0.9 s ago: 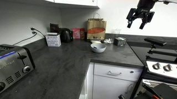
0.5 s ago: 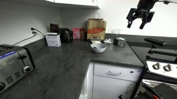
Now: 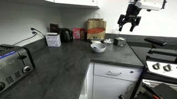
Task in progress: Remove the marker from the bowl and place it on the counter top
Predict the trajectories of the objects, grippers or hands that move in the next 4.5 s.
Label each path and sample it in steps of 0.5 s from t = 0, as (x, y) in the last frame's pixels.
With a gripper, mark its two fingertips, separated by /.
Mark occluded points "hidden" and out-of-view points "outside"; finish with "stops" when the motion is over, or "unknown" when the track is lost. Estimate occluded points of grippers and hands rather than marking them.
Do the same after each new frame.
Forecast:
black-capped marker: (98, 49) (98, 49) (98, 49) (98, 49) (98, 49) (99, 47) (97, 41) (93, 43) (87, 50) (83, 55)
gripper: (130, 31)/(120, 31) (108, 37)/(102, 39) (103, 42)/(98, 44) (99, 45)/(95, 47) (98, 49)/(96, 50) (97, 47)/(96, 47) (97, 41)/(97, 42) (86, 41)/(85, 41) (80, 53)/(79, 54) (82, 47)/(77, 48)

